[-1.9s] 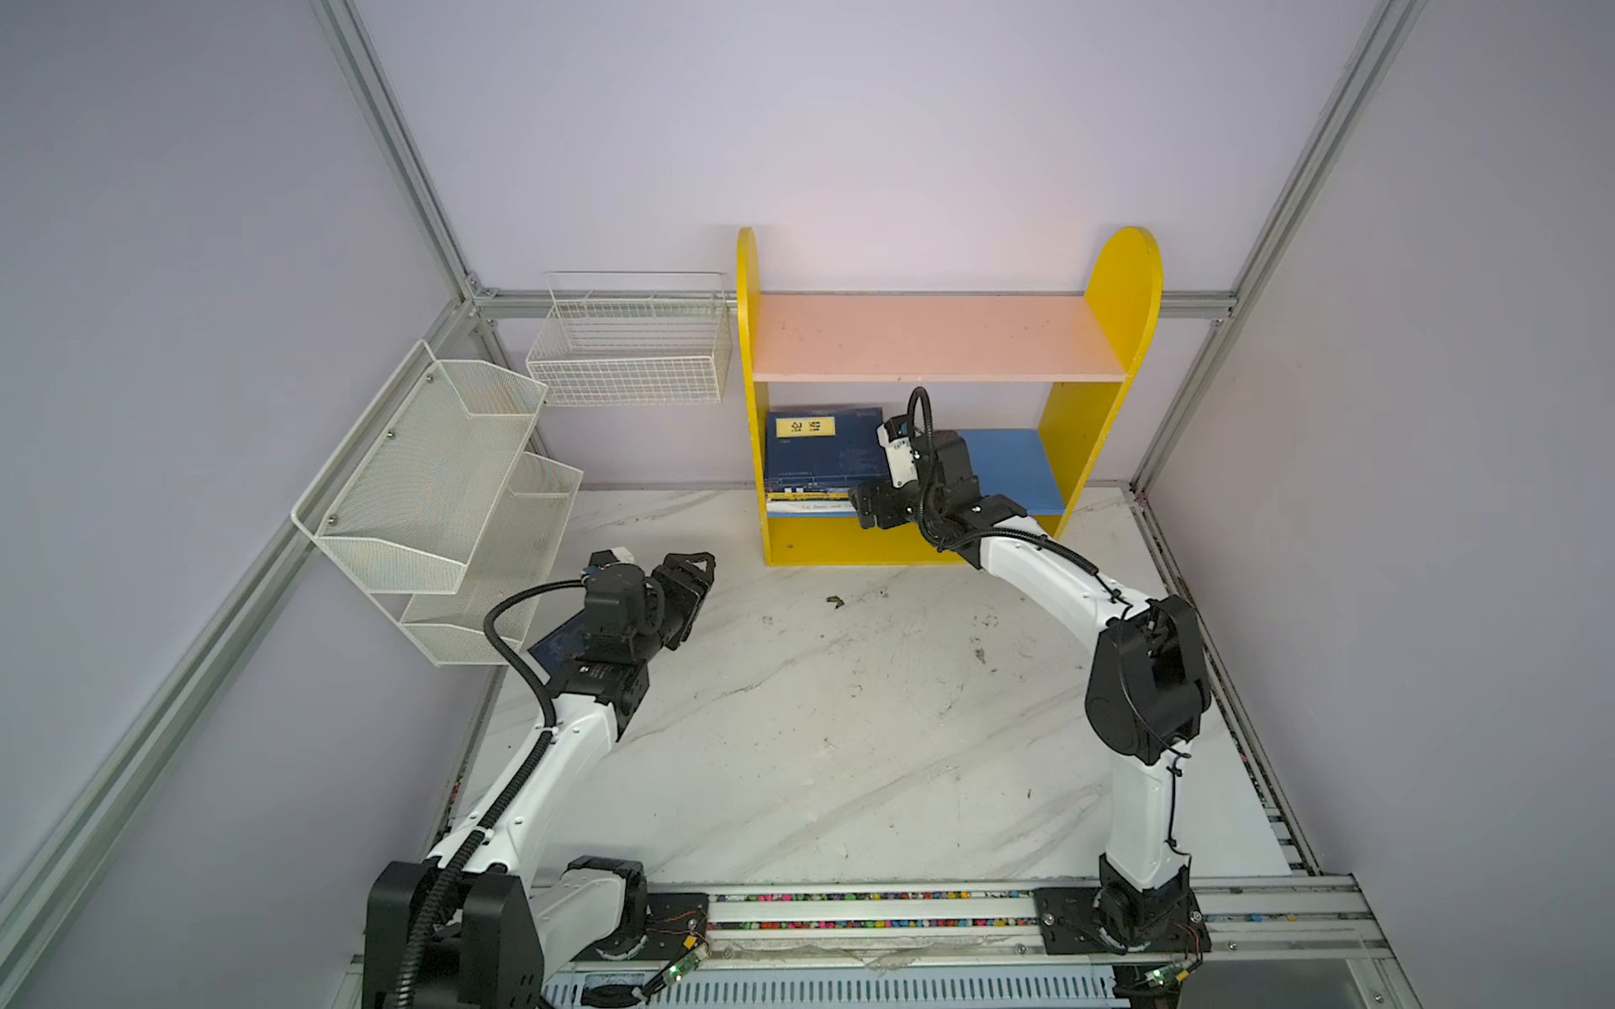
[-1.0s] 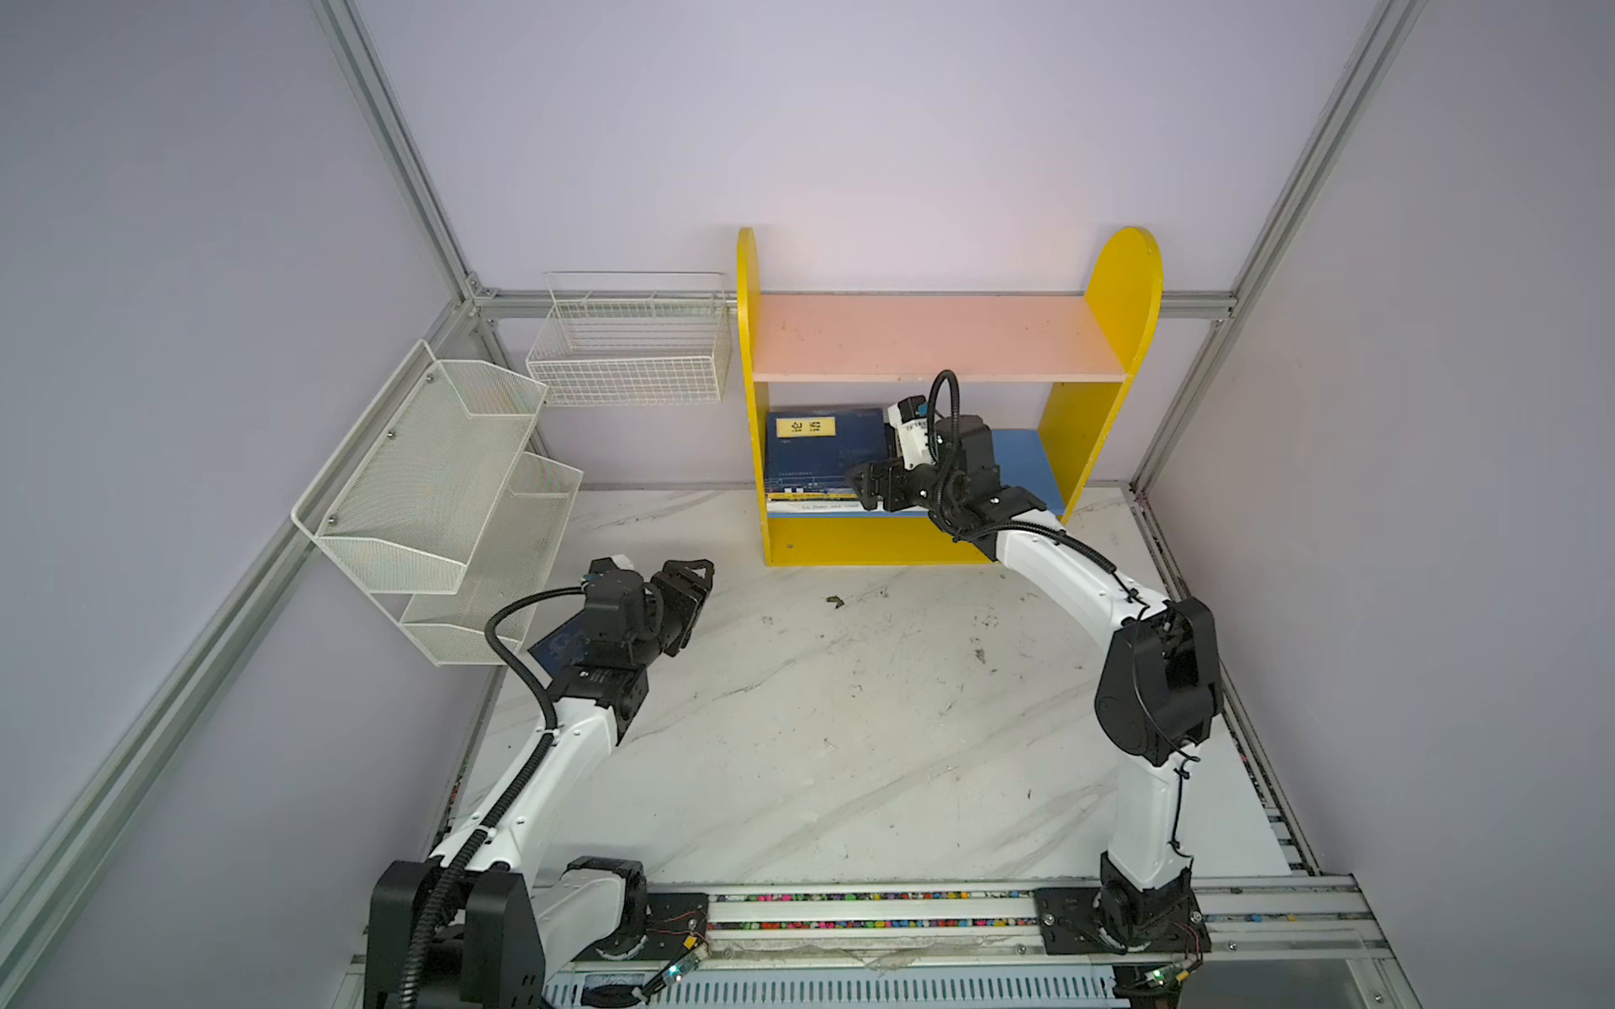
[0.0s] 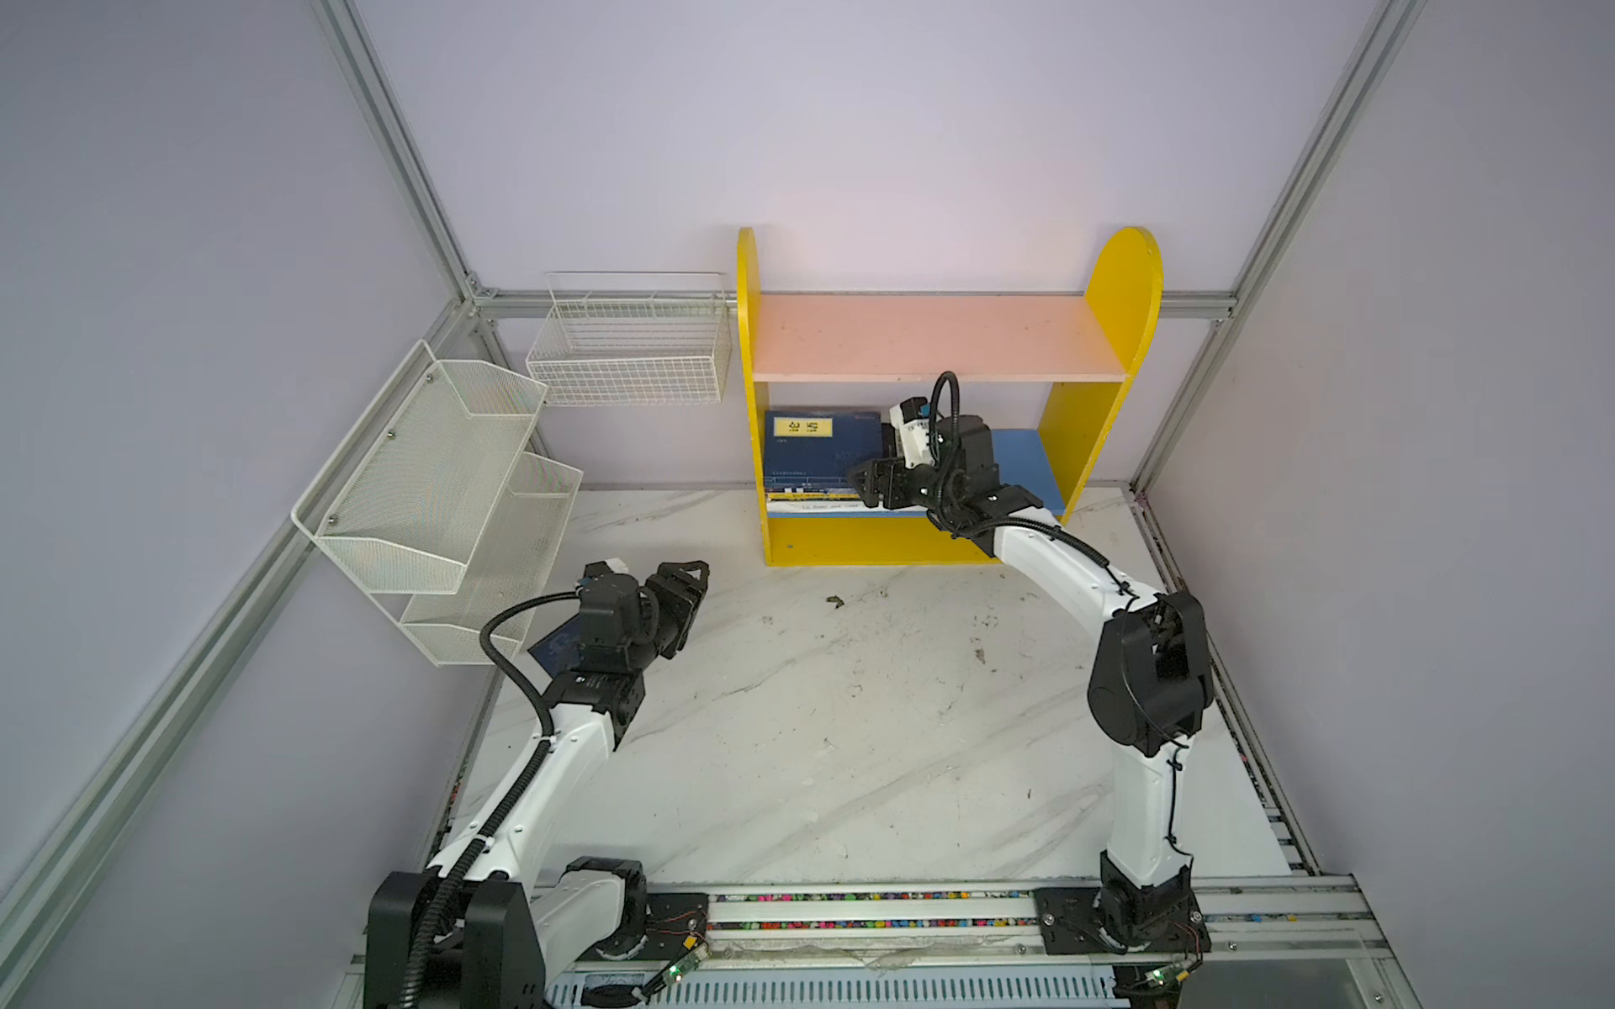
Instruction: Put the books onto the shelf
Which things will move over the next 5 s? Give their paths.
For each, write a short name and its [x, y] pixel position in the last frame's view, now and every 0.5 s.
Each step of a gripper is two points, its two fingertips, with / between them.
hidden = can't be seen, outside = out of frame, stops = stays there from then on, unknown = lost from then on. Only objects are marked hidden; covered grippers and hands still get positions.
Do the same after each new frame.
robot's left gripper: [691, 601]/[705, 565] [691, 612]/[708, 575] [692, 614]/[709, 577] [693, 615]/[710, 578] [694, 616]/[711, 579] [692, 614]/[709, 577] [691, 615]/[708, 577] [625, 614]/[664, 572] [599, 584]/[646, 549] [593, 591]/[640, 560] [599, 597]/[645, 565]
robot's right gripper: [846, 474]/[884, 468] [854, 475]/[894, 467] [847, 486]/[887, 474] [842, 492]/[882, 478] [842, 491]/[880, 477] [845, 486]/[879, 475] [841, 487]/[880, 474] [867, 516]/[918, 509] [895, 515]/[949, 516] [907, 514]/[962, 522] [908, 515]/[963, 523]

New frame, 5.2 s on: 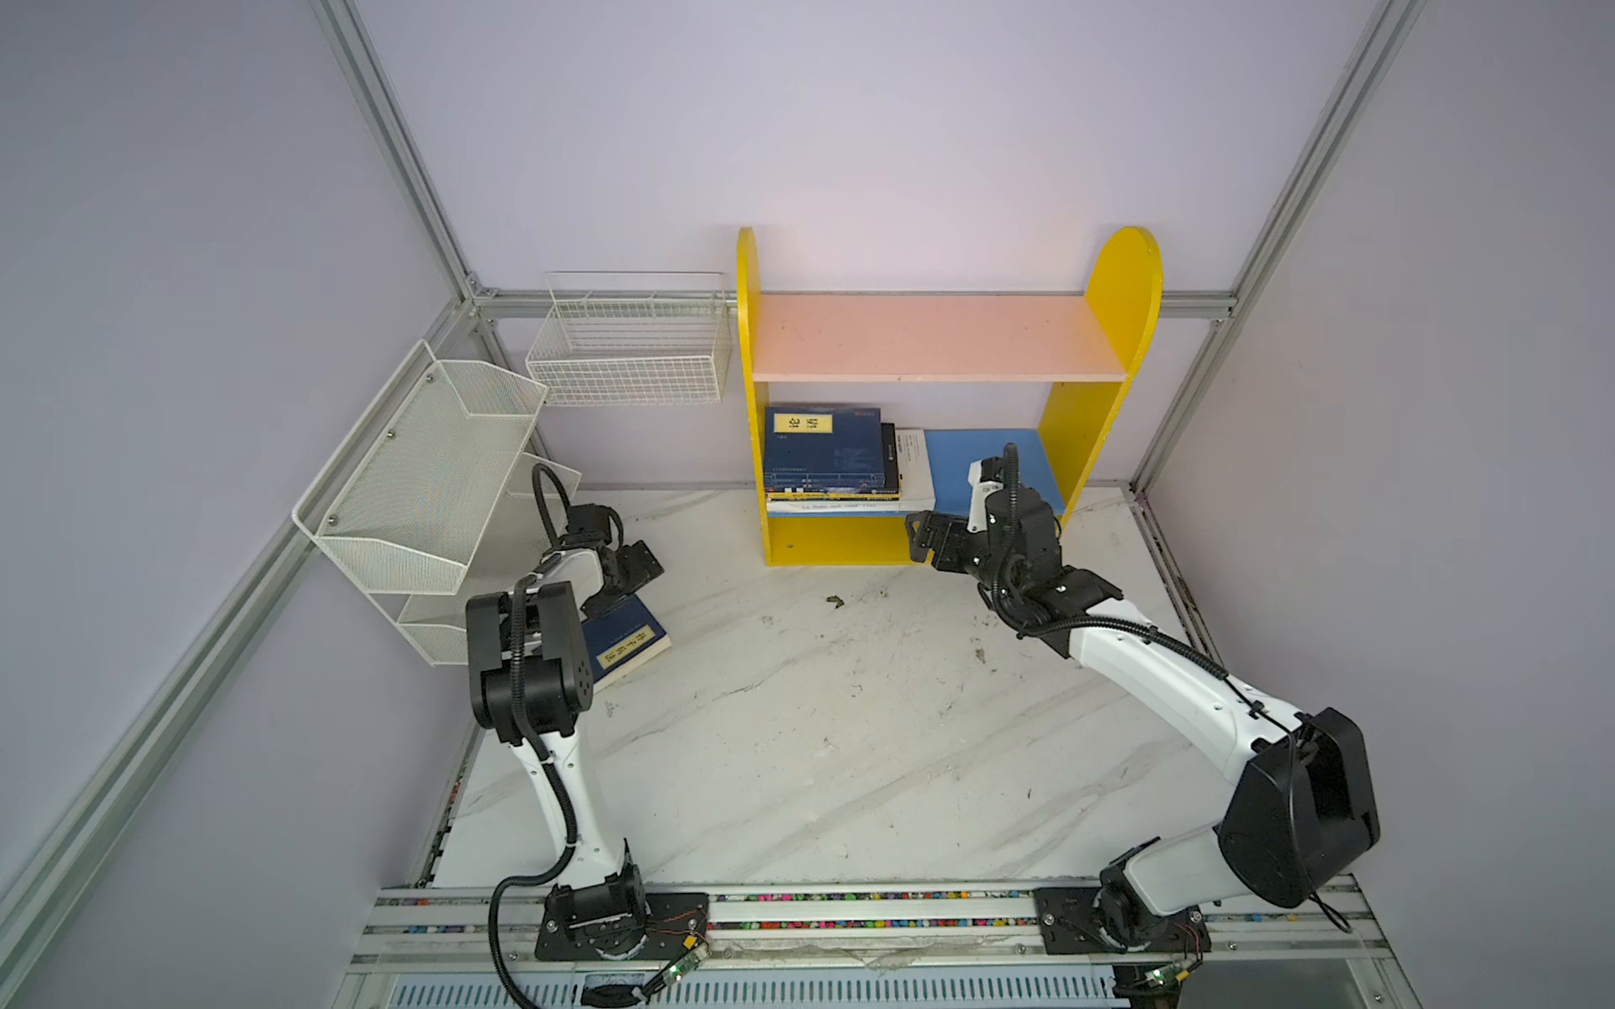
dark blue book with long yellow title label: [608, 638] [615, 668] [618, 679] [616, 679] [614, 679] [613, 679] [613, 679] [613, 679] [643, 674] [737, 658] [833, 643]
robot's left gripper: [606, 606]/[651, 573] [683, 632]/[725, 597] [589, 649]/[643, 614] [551, 686]/[609, 656] [556, 687]/[614, 657] [564, 686]/[620, 656] [550, 694]/[609, 665] [547, 688]/[607, 663] [567, 685]/[623, 656] [681, 670]/[737, 651] [772, 661]/[828, 648]
robot's right gripper: [908, 519]/[963, 527] [903, 542]/[956, 548] [904, 549]/[956, 555] [905, 552]/[958, 559] [906, 552]/[959, 558] [901, 555]/[953, 562] [899, 557]/[952, 561] [902, 558]/[955, 562] [902, 558]/[955, 562] [894, 560]/[945, 566] [878, 600]/[926, 610]

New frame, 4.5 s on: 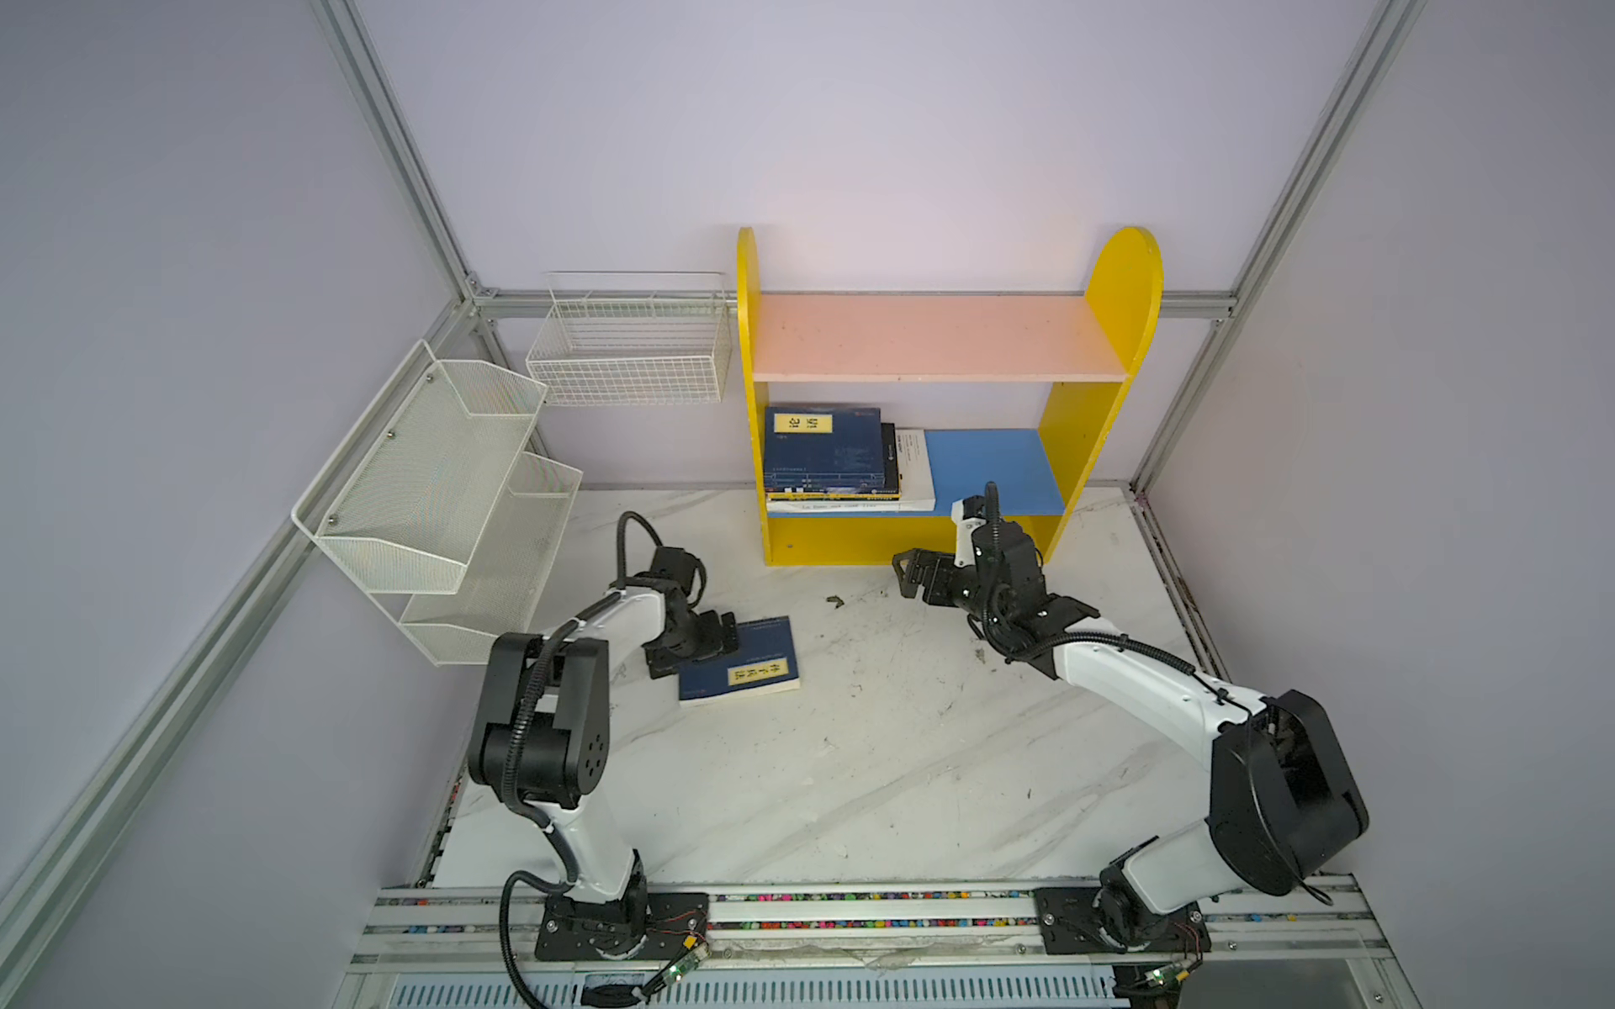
dark blue book with long yellow title label: [737, 658] [833, 643] [834, 646] [835, 649] [852, 657] [903, 674] [905, 670] [900, 668] [878, 642] [866, 637] [898, 599]
robot's left gripper: [681, 670]/[736, 651] [773, 661]/[828, 648] [776, 610]/[830, 605] [777, 608]/[830, 604] [794, 643]/[847, 636] [859, 678]/[910, 678] [852, 685]/[897, 661] [855, 694]/[892, 662] [871, 667]/[897, 640] [874, 657]/[877, 653] [883, 653]/[887, 651]
robot's right gripper: [894, 560]/[945, 566] [878, 600]/[926, 610] [873, 631]/[920, 645] [870, 672]/[913, 697] [857, 658]/[895, 688] [874, 590]/[910, 618] [908, 624]/[948, 632] [926, 659]/[943, 662] [902, 651]/[912, 653] [893, 647]/[904, 649] [892, 596]/[919, 603]

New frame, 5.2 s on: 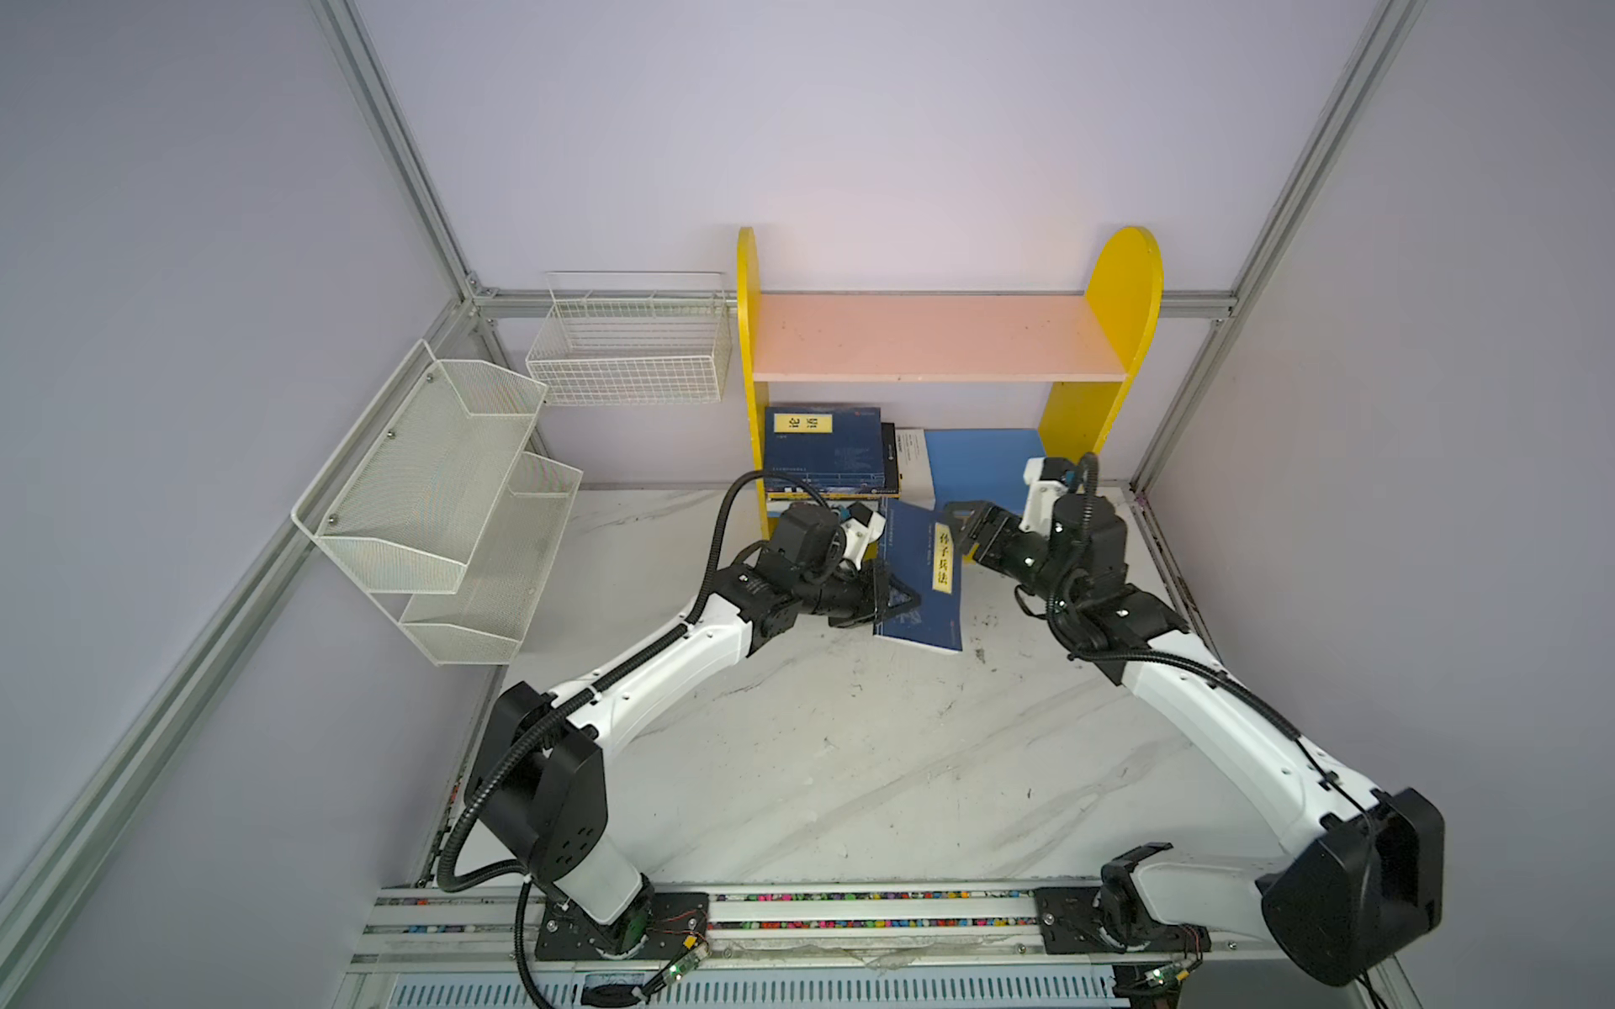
dark blue book with long yellow title label: [918, 575] [891, 433] [884, 359] [884, 348] [882, 347] [881, 347] [879, 356] [882, 416] [889, 509] [881, 687] [878, 726]
robot's left gripper: [914, 603]/[918, 602] [907, 436]/[911, 436] [898, 394]/[900, 392] [899, 383]/[901, 380] [900, 378]/[901, 376] [895, 381]/[897, 378] [894, 388]/[896, 385] [888, 409]/[899, 395] [803, 419]/[819, 399] [800, 509]/[821, 490] [820, 654]/[850, 634]
robot's right gripper: [941, 511]/[977, 527] [995, 444]/[1020, 469] [921, 455]/[921, 474] [926, 424]/[917, 437] [924, 405]/[917, 416] [916, 425]/[914, 435] [909, 413]/[907, 420] [922, 423]/[921, 428] [949, 455]/[946, 460] [931, 482]/[930, 486] [934, 570]/[954, 581]

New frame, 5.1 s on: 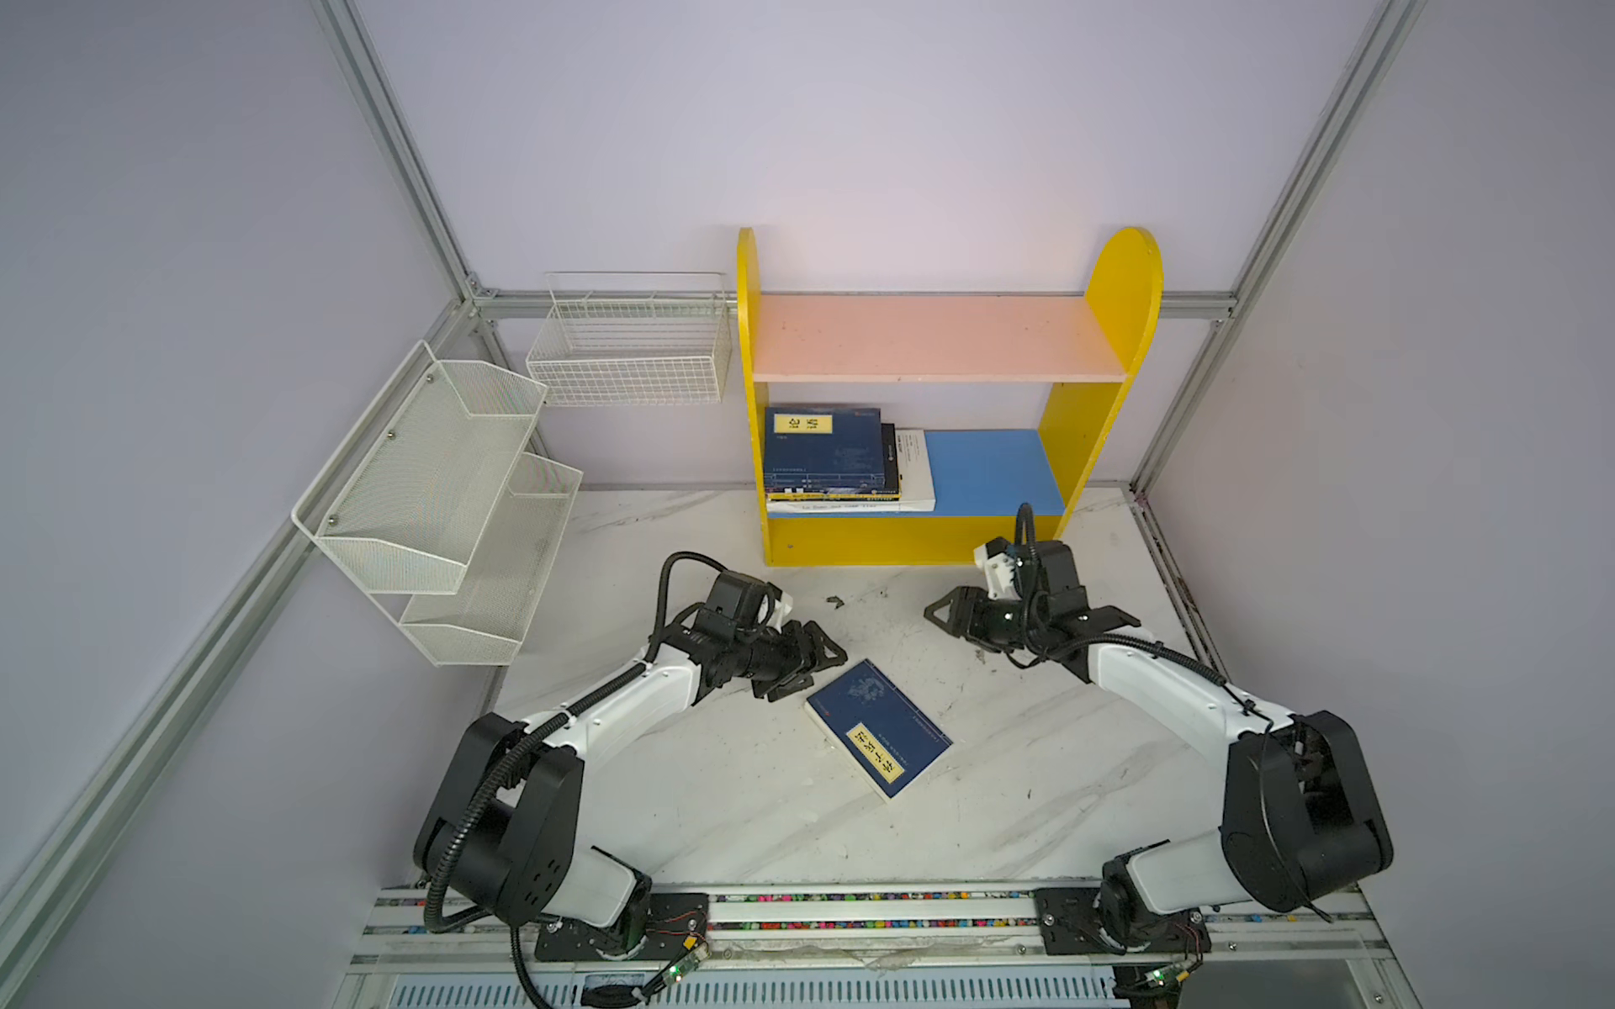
dark blue book with long yellow title label: [878, 726] [878, 726] [901, 732] [883, 714] [886, 696] [896, 576] [900, 530] [903, 502] [888, 486] [871, 478] [870, 491]
robot's left gripper: [816, 677]/[846, 655] [816, 737]/[848, 714] [848, 727]/[871, 707] [856, 705]/[873, 682] [818, 697]/[838, 674] [798, 626]/[827, 594] [828, 564]/[851, 534] [857, 526]/[869, 508] [859, 492]/[860, 489] [830, 466]/[831, 463] [834, 484]/[836, 481]
robot's right gripper: [926, 610]/[949, 620] [904, 692]/[930, 696] [885, 709]/[907, 713] [879, 702]/[890, 708] [890, 684]/[894, 686] [901, 561]/[904, 565] [913, 518]/[913, 523] [916, 495]/[914, 500] [912, 485]/[907, 506] [945, 496]/[941, 522] [933, 496]/[931, 507]

